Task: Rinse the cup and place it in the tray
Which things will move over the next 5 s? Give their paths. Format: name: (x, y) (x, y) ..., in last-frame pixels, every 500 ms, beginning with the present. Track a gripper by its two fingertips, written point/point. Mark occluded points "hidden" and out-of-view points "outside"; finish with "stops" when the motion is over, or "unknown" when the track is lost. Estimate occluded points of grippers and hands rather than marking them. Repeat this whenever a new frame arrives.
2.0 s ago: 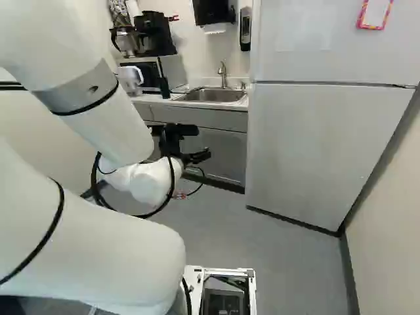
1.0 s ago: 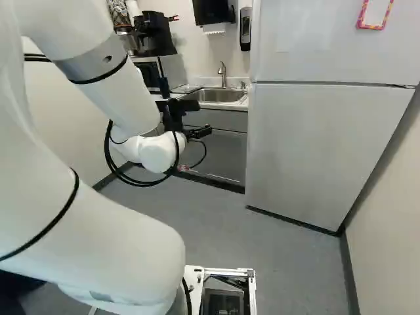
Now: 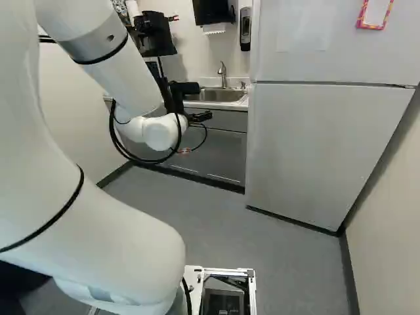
black two-finger gripper: (181, 110)/(210, 114) (181, 105)/(210, 108) (181, 100)/(210, 102) (181, 95)/(210, 97) (180, 89)/(210, 92) (180, 85)/(210, 87) (180, 80)/(210, 83) (179, 76)/(210, 78) (178, 71)/(209, 73) (178, 64)/(209, 66) (178, 62)/(209, 64)

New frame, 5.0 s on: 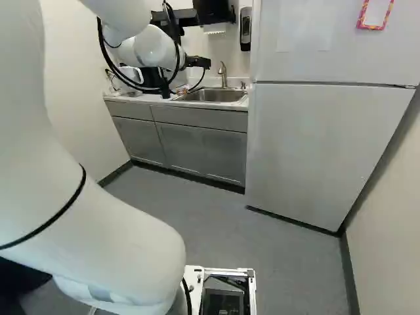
dark navy tumbler cup: (165, 88) (161, 89) (156, 91) (152, 93) (152, 95) (152, 98) (152, 101) (150, 103) (146, 106) (143, 108) (140, 112)
metal faucet lever: (223, 65) (222, 65) (220, 66) (217, 66) (220, 67) (224, 68) (229, 69) (231, 70) (233, 71) (235, 72) (238, 73)

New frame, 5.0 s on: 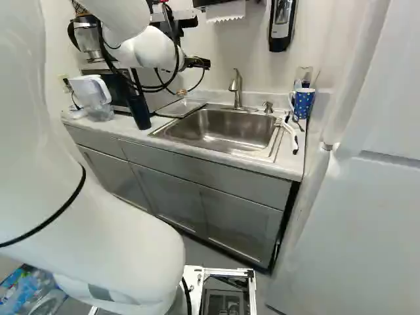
black two-finger gripper: (178, 62)/(209, 64) (178, 62)/(209, 64) (180, 63)/(212, 65) (185, 64)/(217, 65) (189, 65)/(221, 66) (194, 68)/(228, 69) (198, 71)/(232, 72) (202, 72)/(235, 72) (206, 71)/(237, 71) (208, 68)/(239, 67) (210, 64)/(240, 64)

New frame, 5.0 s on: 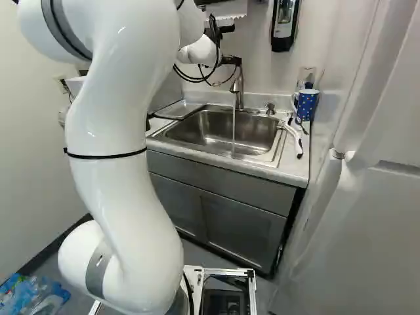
black two-finger gripper: (210, 64)/(240, 64) (207, 65)/(238, 64) (200, 67)/(232, 66) (196, 78)/(227, 77) (193, 87)/(225, 87) (190, 96)/(223, 96) (195, 96)/(228, 96) (199, 96)/(232, 97) (200, 96)/(234, 97) (192, 97)/(226, 98) (181, 98)/(215, 98)

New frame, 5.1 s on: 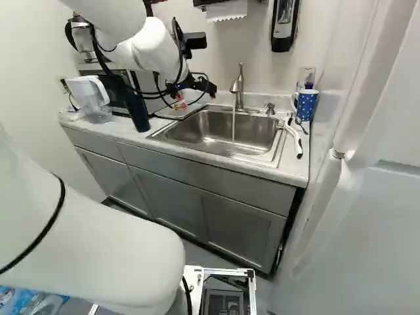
black two-finger gripper: (178, 98)/(213, 98) (167, 98)/(201, 98) (155, 98)/(190, 98) (144, 99)/(179, 98) (133, 101)/(168, 98) (122, 102)/(158, 98) (118, 104)/(154, 99) (117, 106)/(153, 101) (115, 108)/(151, 103) (115, 112)/(151, 105) (117, 113)/(152, 107)

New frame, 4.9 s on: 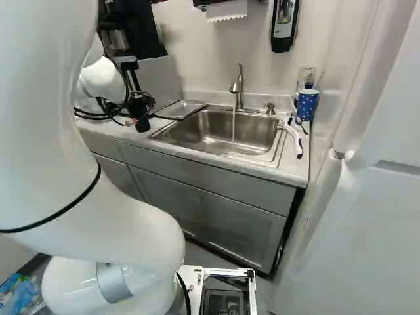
dark navy tumbler cup: (138, 114) (138, 114) (138, 114) (138, 114) (138, 114) (138, 114) (138, 113) (139, 110) (144, 102) (152, 94) (161, 91)
black two-finger gripper: (117, 113)/(152, 107) (118, 113)/(152, 109) (120, 113)/(153, 110) (122, 113)/(154, 112) (124, 113)/(154, 112) (127, 113)/(150, 112) (130, 112)/(147, 111) (132, 110)/(149, 108) (136, 102)/(154, 100) (144, 94)/(161, 92) (153, 90)/(171, 89)

